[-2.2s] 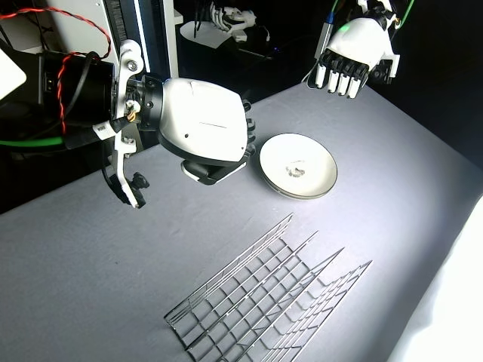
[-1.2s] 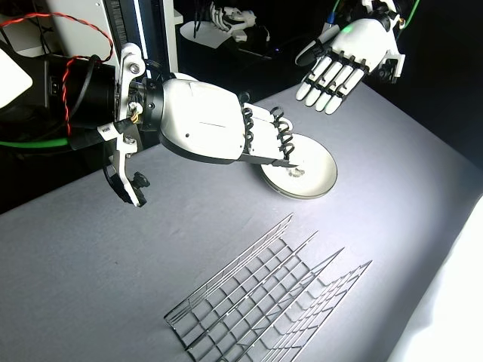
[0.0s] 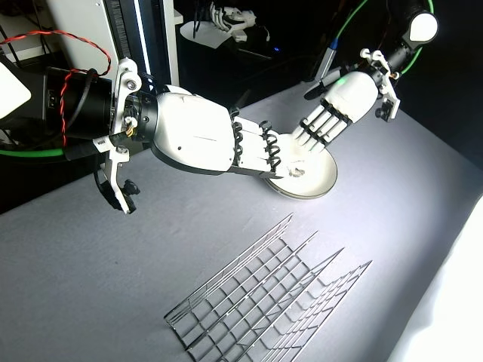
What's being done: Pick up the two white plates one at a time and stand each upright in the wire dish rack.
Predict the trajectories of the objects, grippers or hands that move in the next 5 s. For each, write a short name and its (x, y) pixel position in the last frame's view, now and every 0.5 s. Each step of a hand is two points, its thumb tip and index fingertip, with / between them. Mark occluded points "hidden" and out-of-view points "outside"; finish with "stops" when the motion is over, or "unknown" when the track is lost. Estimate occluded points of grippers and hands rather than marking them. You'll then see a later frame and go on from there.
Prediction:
white plate: (298, 165) (298, 165) (298, 165) (298, 166) (295, 167) (288, 170) stops
left robot hand: (215, 116)/(276, 146) (215, 116)/(276, 146) (215, 116)/(276, 146) (215, 124)/(278, 145) (212, 147)/(277, 144) (208, 180)/(272, 148) (217, 188)/(276, 154) (234, 196)/(284, 161) (246, 198)/(290, 165) (252, 196)/(293, 167) (259, 192)/(294, 169)
right robot hand: (305, 97)/(292, 139) (309, 104)/(298, 145) (314, 110)/(304, 151) (312, 112)/(303, 153) (304, 117)/(296, 159) (295, 126)/(287, 168) stops

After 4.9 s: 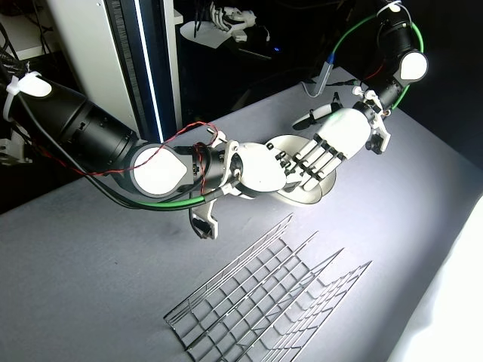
white plate: (286, 172) (285, 171) (281, 174) (283, 173) (301, 176) (309, 160) (327, 162) (328, 176) (319, 196) (305, 220) (292, 244)
left robot hand: (257, 194)/(294, 170) (266, 186)/(291, 167) (264, 184)/(285, 167) (267, 177)/(291, 162) (285, 165)/(310, 154) (294, 151)/(320, 142) (306, 145)/(341, 137) (308, 157)/(348, 148) (298, 179)/(345, 170) (284, 202)/(332, 193) (271, 225)/(320, 216)
right robot hand: (294, 127)/(286, 170) (294, 127)/(286, 170) (315, 127)/(319, 174) (336, 108)/(352, 155) (351, 89)/(375, 135) (349, 82)/(374, 126) (350, 84)/(377, 127) (337, 89)/(357, 135) (321, 98)/(339, 140) (314, 103)/(328, 146) (306, 107)/(317, 152)

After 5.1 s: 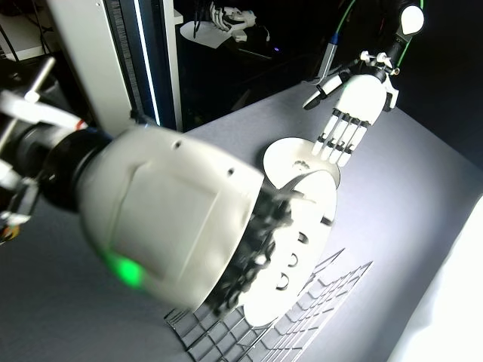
white plate: (289, 249) (277, 283) (272, 304) (267, 313) (262, 316) stops
white plate: (302, 170) (302, 170) (302, 170) (302, 170) (302, 170) (306, 168) (315, 165) stops
left robot hand: (268, 229)/(317, 220) (257, 262)/(303, 272) (257, 278)/(300, 298) (258, 282)/(297, 304) (265, 271)/(321, 305) (285, 220)/(366, 259) (283, 143)/(364, 147) (257, 168)/(330, 134) (260, 176)/(325, 143) (265, 182)/(322, 151) (277, 185)/(327, 153)

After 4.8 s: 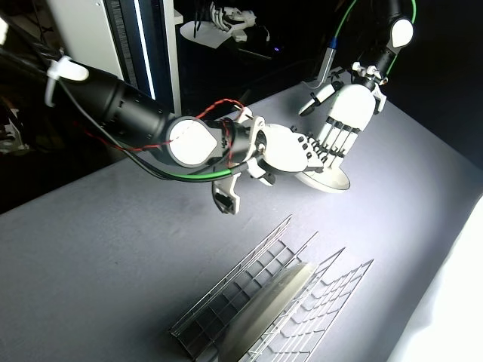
white plate: (315, 162) (315, 162) (315, 163) (314, 163) (311, 164) (305, 158) (310, 145) (321, 137) (319, 146) (298, 179) (283, 211)
left robot hand: (273, 184)/(325, 152) (283, 185)/(329, 155) (291, 184)/(324, 157) (295, 179)/(319, 158) (295, 173)/(315, 156) (290, 159)/(314, 146) (296, 138)/(324, 127) (304, 123)/(339, 114) (301, 127)/(341, 118) (281, 157)/(324, 149) (266, 188)/(311, 182)
right robot hand: (300, 115)/(311, 158) (300, 115)/(311, 158) (300, 115)/(311, 158) (304, 114)/(315, 157) (309, 114)/(322, 155) (326, 108)/(340, 153) (333, 102)/(347, 148) (334, 102)/(349, 147) stops

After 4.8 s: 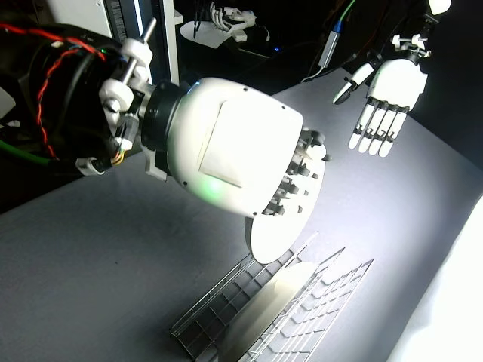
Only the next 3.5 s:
white plate: (286, 199) (277, 229) (270, 246) (268, 252) (270, 257) stops
left robot hand: (269, 175)/(314, 167) (261, 208)/(306, 204) (255, 226)/(297, 222) (254, 229)/(298, 225) (258, 201)/(318, 203) (260, 124)/(346, 136) (245, 94)/(288, 90) (219, 124)/(230, 123)
right robot hand: (334, 103)/(352, 147) (333, 103)/(351, 147) (332, 103)/(349, 147) (331, 103)/(347, 147) (331, 103)/(347, 147) (328, 102)/(344, 146) (321, 95)/(332, 137) (331, 106)/(342, 110)

